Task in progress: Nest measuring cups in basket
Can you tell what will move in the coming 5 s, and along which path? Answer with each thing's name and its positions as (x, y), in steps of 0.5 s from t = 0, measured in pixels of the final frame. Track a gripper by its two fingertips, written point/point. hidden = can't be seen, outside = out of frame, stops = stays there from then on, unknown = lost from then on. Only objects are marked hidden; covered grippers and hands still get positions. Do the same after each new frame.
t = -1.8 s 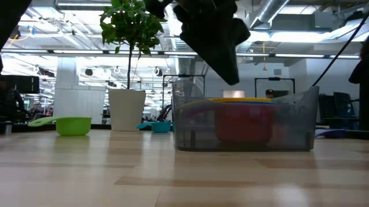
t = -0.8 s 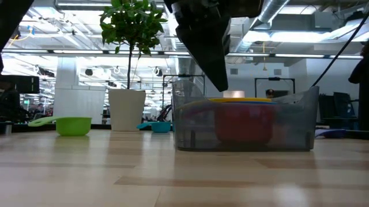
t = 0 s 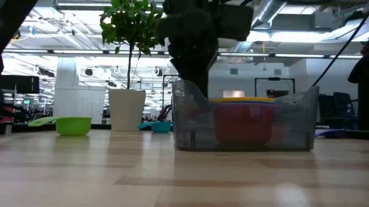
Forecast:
green measuring cup: (68, 125) (68, 125) (68, 125) (68, 125) (68, 125) (68, 125) (79, 118) (150, 81) (222, 57) (230, 81) (231, 82)
robot's left gripper: (202, 106)/(202, 106) (195, 86)/(195, 86) (121, 73)/(121, 73) (65, 92)/(65, 92) (71, 103)/(74, 104) (68, 126)/(72, 128) (82, 130)/(82, 130) (174, 60)/(174, 60) (253, 52)/(253, 52) (251, 77)/(251, 77) (254, 73)/(252, 75)

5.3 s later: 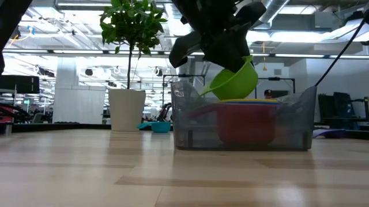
green measuring cup: (231, 82) (231, 82) (237, 99) (240, 110) stops
robot's left gripper: (252, 74)/(250, 75) (251, 74)/(249, 75) (254, 71)/(246, 77) (249, 52)/(242, 55) (230, 72)/(229, 72) (212, 104)/(211, 104) (200, 109)/(199, 109) (165, 75)/(165, 75) (159, 110)/(159, 110) (171, 114)/(171, 115) (163, 114)/(165, 118)

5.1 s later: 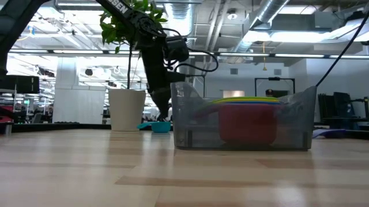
teal measuring cup: (158, 126) (158, 126) (158, 126) (156, 126) (149, 123) (159, 101) (216, 58) (234, 64) (243, 82) (244, 98) (243, 105)
robot's left gripper: (164, 114)/(166, 117) (159, 116)/(162, 121) (162, 119)/(165, 124) (161, 124)/(163, 129) (156, 133)/(156, 133) (166, 105)/(166, 105) (219, 56)/(219, 56) (236, 87)/(236, 87) (240, 88)/(235, 91) (239, 90)/(230, 95) (206, 70)/(199, 75)

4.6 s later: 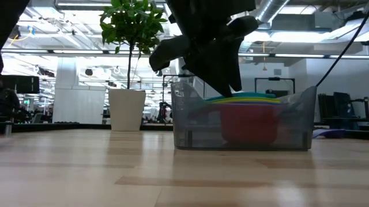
gray translucent basket: (243, 121) (243, 121) (226, 121) (155, 120) (153, 120) (154, 120) (158, 120) stops
red measuring cup: (244, 122) (244, 122) (231, 122) (175, 122) (173, 122) (174, 122) (180, 122) (183, 122) (185, 122) stops
blue measuring cup: (244, 118) (244, 118) (231, 118) (175, 118) (173, 118) (174, 118) (180, 118) (183, 118) (185, 117) stops
yellow measuring cup: (244, 114) (244, 114) (231, 115) (175, 116) (172, 116) (174, 115) (180, 114) (182, 114) (184, 113) stops
green measuring cup: (244, 110) (244, 110) (231, 111) (174, 113) (172, 113) (173, 112) (179, 111) (182, 110) (184, 110) stops
teal measuring cup: (243, 104) (243, 105) (229, 107) (174, 109) (171, 109) (173, 109) (179, 107) (181, 106) (183, 106) stops
robot's left gripper: (238, 89)/(230, 94) (200, 69)/(193, 73) (109, 94)/(103, 97) (86, 95)/(84, 99) (118, 92)/(118, 93) (133, 111)/(133, 111) (167, 109)/(167, 109) (183, 112)/(183, 112) (201, 108)/(201, 108) (209, 99)/(209, 99) (203, 122)/(203, 122)
robot's right gripper: outside outside (302, 53)/(306, 52) (258, 38)/(259, 38) (260, 35)/(262, 35) (260, 33)/(261, 32) (261, 31)/(262, 31) (263, 25)/(263, 25) (263, 25)/(263, 25) (263, 25)/(264, 24) (265, 27)/(266, 27)

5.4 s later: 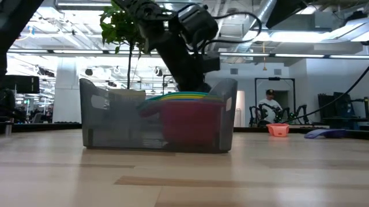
robot's left gripper: (207, 107)/(207, 107) (152, 120)/(152, 120) (145, 126)/(145, 126) (154, 91)/(154, 91) (87, 73)/(87, 73) (82, 73)/(82, 73) (92, 51)/(92, 51) (92, 54)/(92, 54) (91, 55)/(91, 55) (91, 56)/(91, 56) (90, 60)/(90, 60)
robot's right gripper: (265, 27)/(266, 27) (269, 21)/(269, 21) (269, 21)/(269, 21) (268, 21)/(269, 21) (269, 21)/(269, 21) (268, 22)/(269, 22) (261, 33)/(262, 33) (255, 78)/(256, 78) (271, 111)/(272, 110) (285, 117)/(289, 113) (294, 102)/(302, 101)

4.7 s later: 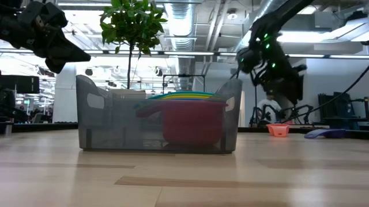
orange measuring cup: (278, 130) (278, 130) (278, 130) (277, 130) (263, 124) (242, 109) (253, 101) (301, 117) (304, 106) (281, 85) (228, 56)
robot's left gripper: (90, 59)/(90, 59) (90, 60)/(90, 60) (90, 60)/(90, 60) (90, 60)/(90, 60) (90, 60)/(90, 60) (89, 61)/(89, 61) (88, 70)/(88, 70) (89, 66)/(89, 66) (91, 61)/(91, 61) stops
robot's right gripper: (297, 106)/(302, 101) (275, 100)/(284, 102) (277, 124)/(289, 125) (274, 135)/(284, 136) (266, 133)/(266, 133) (232, 109)/(233, 109) (230, 99)/(229, 99) (279, 117)/(278, 117) (277, 130)/(275, 129) (262, 80)/(261, 80) (210, 57)/(209, 56)

